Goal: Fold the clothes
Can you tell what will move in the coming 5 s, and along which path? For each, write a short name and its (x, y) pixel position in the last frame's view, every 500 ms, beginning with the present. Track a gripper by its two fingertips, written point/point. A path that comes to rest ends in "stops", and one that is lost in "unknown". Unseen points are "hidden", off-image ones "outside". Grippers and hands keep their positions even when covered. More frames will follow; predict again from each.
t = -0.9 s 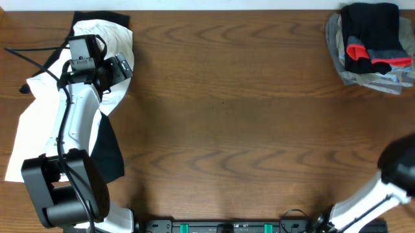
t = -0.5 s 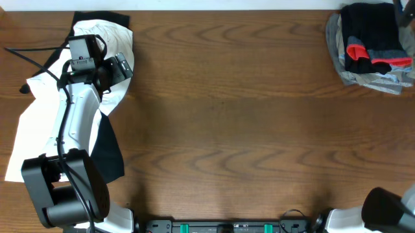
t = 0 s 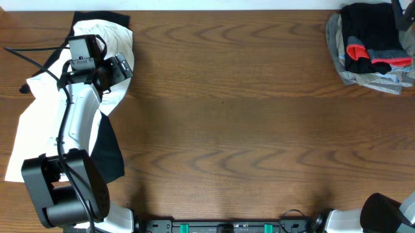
robot's left gripper: (97, 76)/(125, 65) (97, 76)/(125, 65) (98, 76)/(126, 65) (98, 76)/(126, 65) (98, 76)/(126, 65) (98, 76)/(126, 65) (98, 76)/(126, 65) (92, 70)/(123, 59) (111, 94)/(146, 93) (116, 122)/(149, 121) (115, 127)/(148, 127)
robot's right gripper: outside (353, 40)/(406, 32) (307, 108)/(347, 100) (300, 127)/(337, 123) (300, 131)/(336, 128) stops

